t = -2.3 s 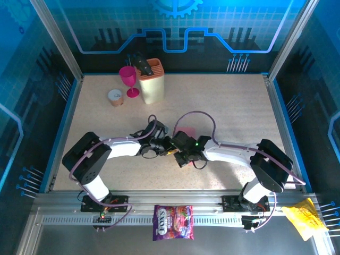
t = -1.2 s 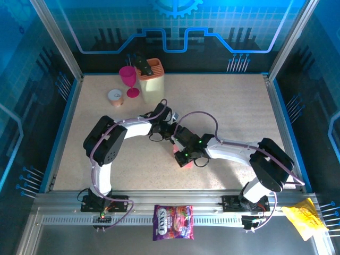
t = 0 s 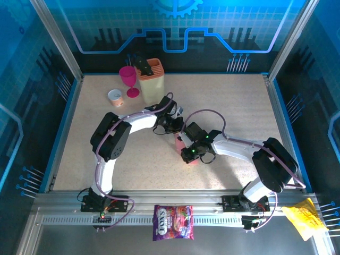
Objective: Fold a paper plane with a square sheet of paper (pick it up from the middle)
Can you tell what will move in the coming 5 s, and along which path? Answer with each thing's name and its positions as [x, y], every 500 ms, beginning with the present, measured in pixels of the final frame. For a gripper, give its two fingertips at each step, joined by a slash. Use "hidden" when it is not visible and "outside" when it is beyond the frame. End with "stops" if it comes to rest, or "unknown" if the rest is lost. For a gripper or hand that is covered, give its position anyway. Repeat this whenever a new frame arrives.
robot's left gripper: [184, 131]/[185, 131] [182, 135]/[182, 135] [181, 135]/[182, 135] [181, 135]/[182, 135] [182, 135]/[182, 135] [182, 135]/[182, 135] [182, 135]/[182, 135] [182, 135]/[182, 135] [182, 135]/[182, 135] [177, 135]/[178, 135] [178, 139]/[179, 139]
robot's right gripper: [184, 158]/[184, 158] [184, 157]/[184, 157] [186, 151]/[186, 151] [188, 151]/[188, 151] [189, 149]/[189, 149] [188, 155]/[188, 155] [188, 150]/[188, 150] stops

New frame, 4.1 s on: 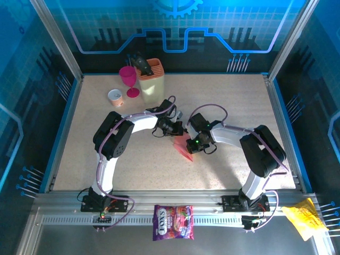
robot's left gripper: [182, 135]/[182, 135] [176, 135]/[176, 135] [180, 140]/[180, 140] [181, 145]/[182, 145] [180, 147]/[180, 147] [185, 147]/[185, 147] [183, 150]/[183, 150] [180, 153]/[181, 153] [178, 144]/[179, 144] [179, 143]/[180, 143] [179, 146]/[179, 146]

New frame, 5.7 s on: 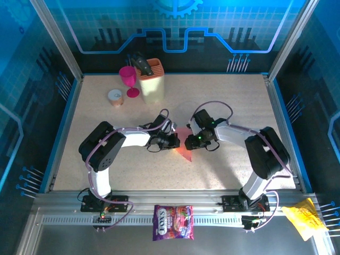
robot's right gripper: [188, 147]/[193, 146] [186, 155]/[192, 154] [185, 158]/[190, 157] [187, 156]/[187, 156] [188, 159]/[188, 159] [192, 155]/[193, 155] [182, 153]/[182, 153] [186, 157]/[186, 157] [193, 159]/[193, 159] [197, 161]/[197, 161] [193, 157]/[193, 157]

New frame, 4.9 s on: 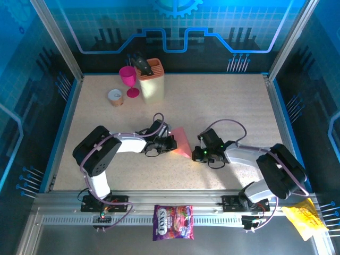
pink paper sheet: [180, 142] [173, 142] [172, 141] [171, 140] stops
robot's left gripper: [175, 147]/[176, 147] [164, 148]/[167, 147] [182, 149]/[182, 149] [182, 153]/[182, 153] [176, 149]/[176, 149] [166, 145]/[167, 145] [153, 143]/[154, 143] [164, 139]/[164, 139] [169, 144]/[169, 144] [166, 147]/[167, 147] [168, 149]/[168, 148]
robot's right gripper: [194, 158]/[194, 158] [192, 157]/[192, 157] [191, 157]/[191, 157] [190, 156]/[190, 156] [188, 155]/[188, 155] [187, 154]/[187, 154] [187, 154]/[187, 154] [187, 154]/[187, 154] [188, 154]/[189, 154] [196, 155]/[196, 155] [182, 147]/[182, 147]

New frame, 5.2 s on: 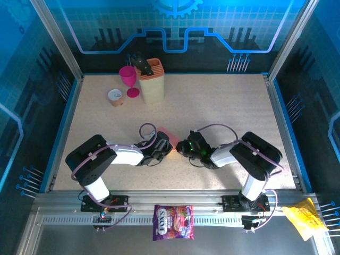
robot's right gripper: [177, 147]/[177, 147] [175, 144]/[175, 144] [182, 146]/[182, 146] [193, 146]/[193, 146] [198, 147]/[198, 147] [175, 147]/[175, 147] [183, 146]/[183, 146] [198, 150]/[198, 150] [182, 145]/[183, 145] [184, 151]/[184, 151] [188, 151]/[188, 151]

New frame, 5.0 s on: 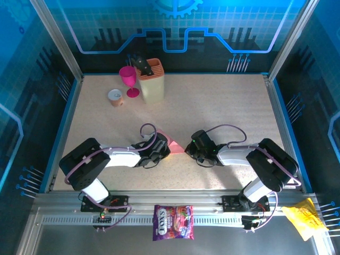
robot's left gripper: [166, 151]/[167, 151] [162, 152]/[163, 151] [156, 146]/[156, 146] [166, 145]/[167, 145] [167, 139]/[171, 139] [159, 139]/[174, 134] [152, 153]/[166, 142] [158, 153]/[169, 143] [164, 150]/[170, 145] [164, 151]/[169, 146] [162, 151]/[167, 147]
robot's right gripper: [188, 151]/[188, 151] [189, 151]/[189, 151] [201, 147]/[205, 149] [193, 126]/[208, 129] [190, 127]/[208, 131] [190, 135]/[207, 138] [189, 147]/[194, 147] [186, 149]/[187, 149] [185, 147]/[185, 147] stops

